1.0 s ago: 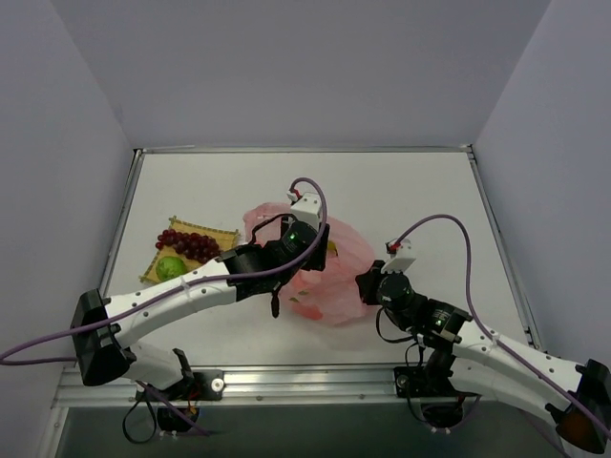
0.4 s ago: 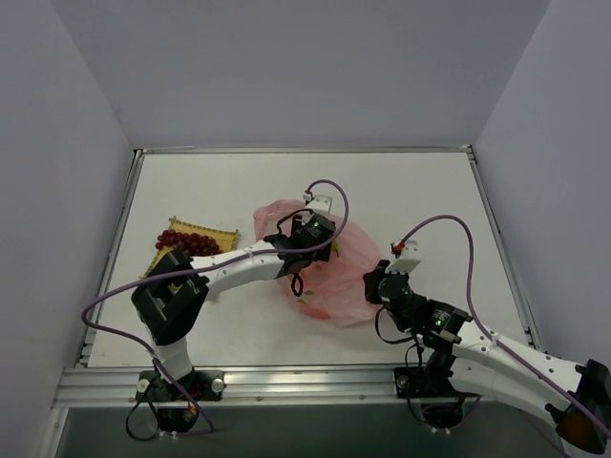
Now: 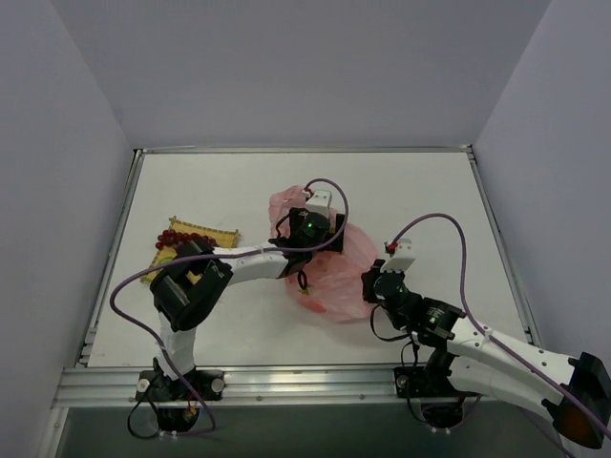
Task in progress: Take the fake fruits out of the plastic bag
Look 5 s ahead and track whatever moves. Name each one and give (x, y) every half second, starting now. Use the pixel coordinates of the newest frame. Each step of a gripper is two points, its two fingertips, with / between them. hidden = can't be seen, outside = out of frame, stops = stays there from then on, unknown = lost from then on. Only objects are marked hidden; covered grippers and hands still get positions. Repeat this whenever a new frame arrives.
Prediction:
pink plastic bag: (325, 257) (330, 246) (327, 246) (327, 246) (325, 229) (325, 220) stops
yellow-green pear: (328, 232) hidden hidden (335, 220) (298, 248) (222, 276) hidden hidden hidden (205, 271) (205, 271)
robot's left gripper: (314, 229)/(343, 234) (335, 216)/(361, 220) (336, 212)/(353, 214) (328, 220)/(344, 223) (305, 257)/(320, 261) (200, 284)/(220, 277) (189, 283)/(209, 274) (193, 274)/(212, 265) (190, 277)/(213, 266) (188, 272)/(215, 259) (177, 239)/(210, 238)
robot's right gripper: (363, 276)/(363, 276) (354, 273)/(354, 273) (357, 273)/(357, 273) (366, 264)/(366, 264) (368, 237)/(368, 237) (373, 231)/(373, 231) stops

